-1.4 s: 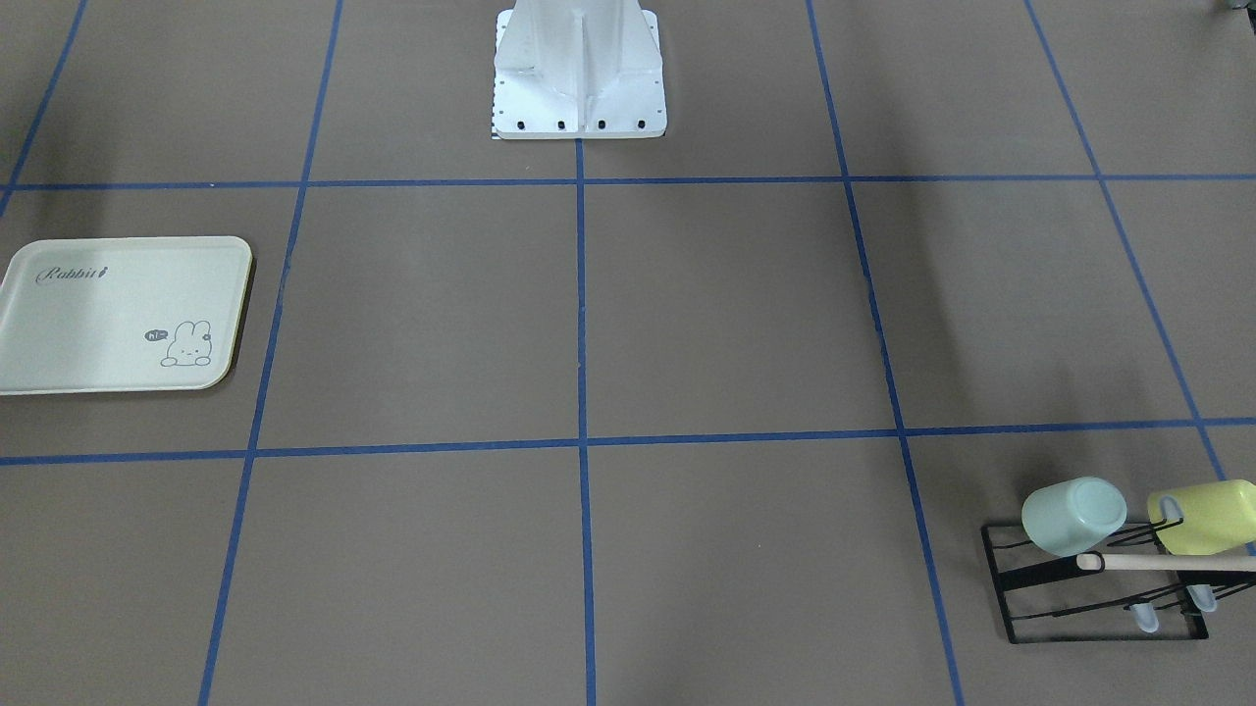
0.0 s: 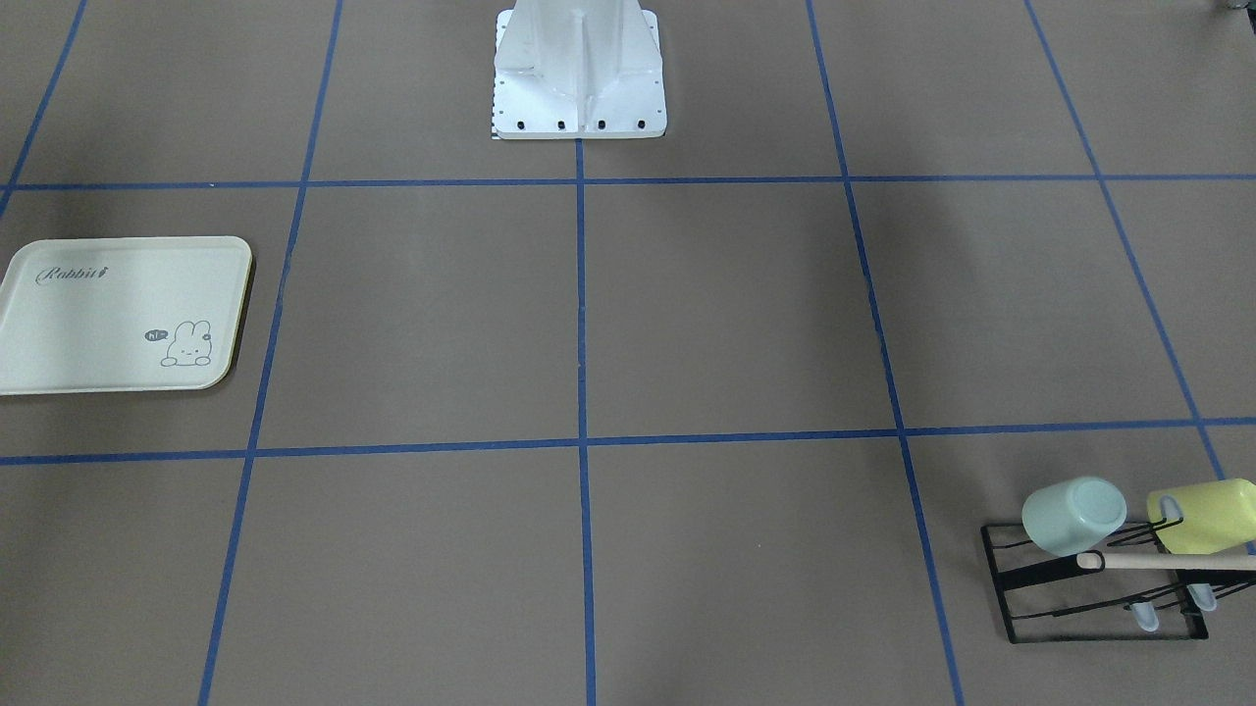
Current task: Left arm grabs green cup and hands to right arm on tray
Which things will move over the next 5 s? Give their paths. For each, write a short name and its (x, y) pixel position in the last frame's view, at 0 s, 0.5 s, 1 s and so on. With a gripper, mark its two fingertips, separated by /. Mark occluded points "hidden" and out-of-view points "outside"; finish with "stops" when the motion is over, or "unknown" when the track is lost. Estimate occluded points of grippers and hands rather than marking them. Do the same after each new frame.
pale green cup: (1074, 514) (1074, 514) (1074, 514) (1074, 514) (1074, 514) (1074, 514) (1074, 517) (1076, 515) (1079, 512) (1082, 509) (1108, 454)
robot's left gripper: outside outside outside (1250, 437)/(1162, 414) (1189, 494)/(1101, 481) (1147, 518)/(1058, 509) (1131, 520)/(1043, 512) (1129, 516)/(1041, 508) (1117, 519)/(1055, 513) (1120, 518)/(1056, 511) (1147, 457)/(1076, 448)
robot's right gripper: outside outside outside (14, 344)/outside stops

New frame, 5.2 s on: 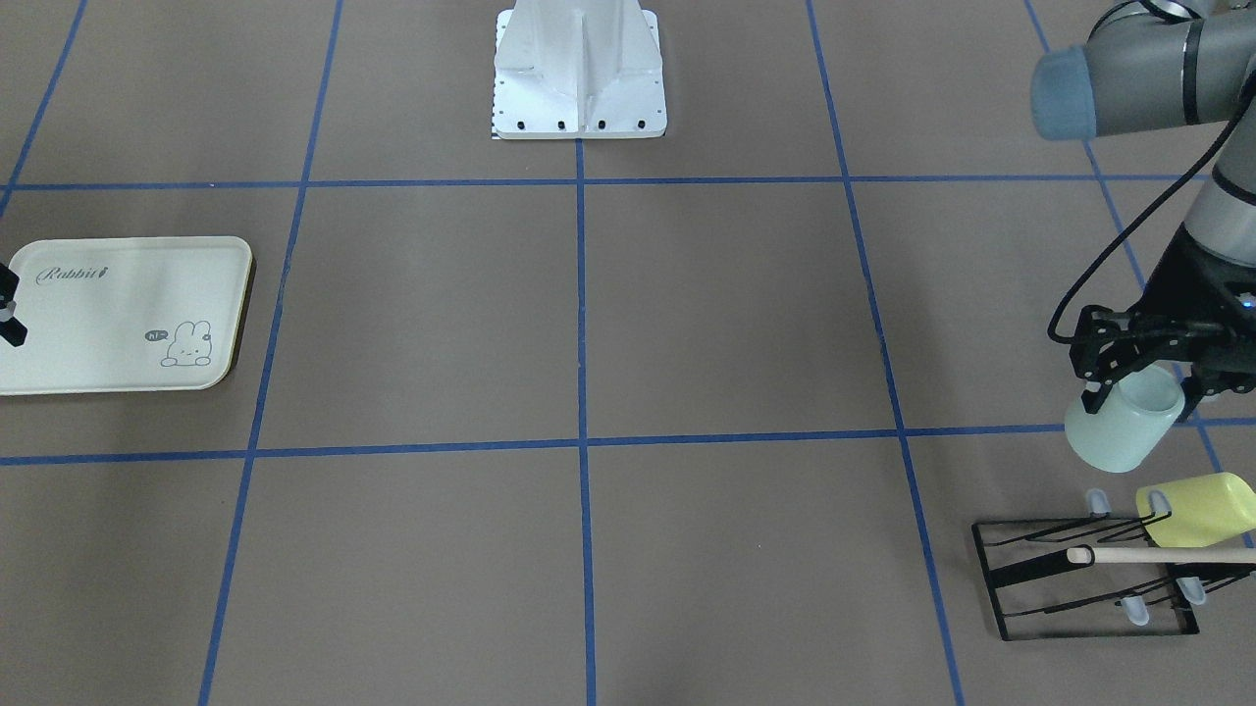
pale green cup: (1124, 418) (1036, 401) (947, 385) (863, 311) (779, 217) (696, 124) (657, 56) (628, 5) (620, 2) stops
robot's left gripper: (1166, 420)/(1090, 411) (1141, 400)/(1066, 393) (1003, 387)/(941, 377) (889, 350)/(834, 330) (780, 251)/(736, 212) (719, 146)/(687, 88) (678, 67)/outside (653, 24)/outside (644, 10)/outside stops
robot's right gripper: (22, 341)/outside (87, 337)/outside (204, 309)/(118, 351) (300, 233)/(240, 294) (376, 123)/(346, 211) outside/(443, 102) outside/(525, 24) outside/(540, 16) outside/(561, 6) outside outside

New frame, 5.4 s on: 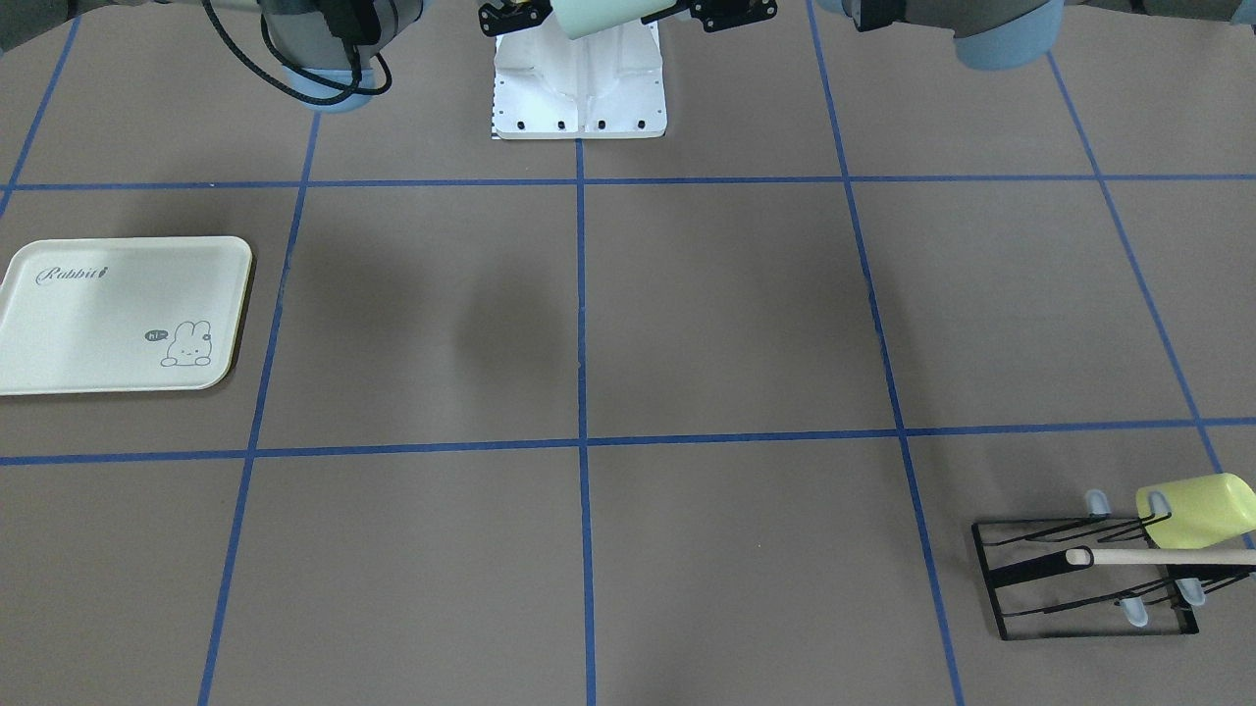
pale green cup: (610, 2) (606, 1) (601, 0) (595, 1) (572, 38) (516, 147) (424, 238) (266, 297) (118, 348) (63, 315) (41, 299)
robot's left gripper: (638, 15)/outside (638, 17)/outside (640, 19)/outside (633, 9)/outside (641, 29)/outside (652, 70)/outside (676, 160)/(638, 91) (780, 299)/(730, 261) (971, 378)/(901, 361) (1189, 368)/(1102, 352) outside
robot's right gripper: outside outside outside outside outside (525, 80)/(525, 85) (451, 240)/(449, 243) (302, 337)/(299, 338) (164, 345)/(159, 346) (94, 308)/(89, 308) (70, 292)/(65, 292)

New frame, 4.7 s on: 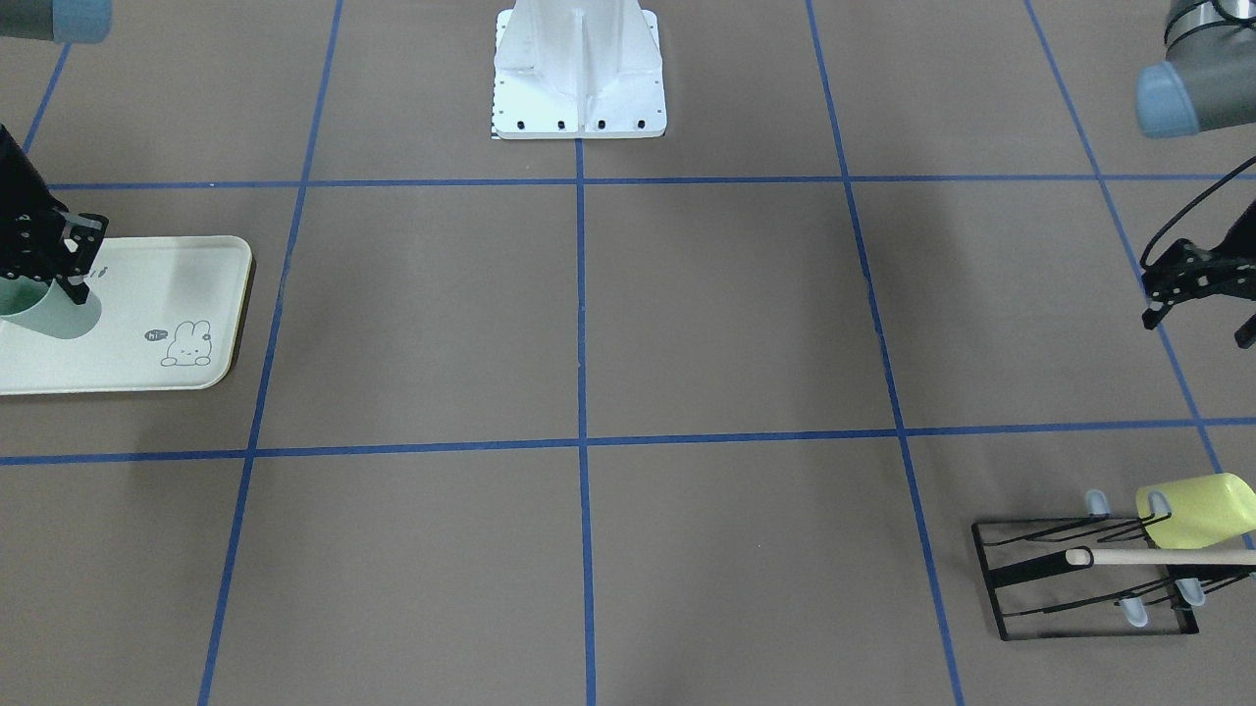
pale green cup: (45, 304) (39, 296) (34, 288) (53, 294) (71, 300) (88, 305) (98, 308) stops
robot's left gripper: (1238, 346)/(1151, 328) outside outside outside outside outside outside outside outside outside outside
robot's right gripper: (83, 299)/(78, 300) (69, 287)/(64, 288) (65, 281)/(60, 282) (52, 288)/(47, 289) (99, 304)/(95, 304) (122, 307)/(116, 307) (151, 297)/(91, 304) (78, 282)/outside outside outside outside

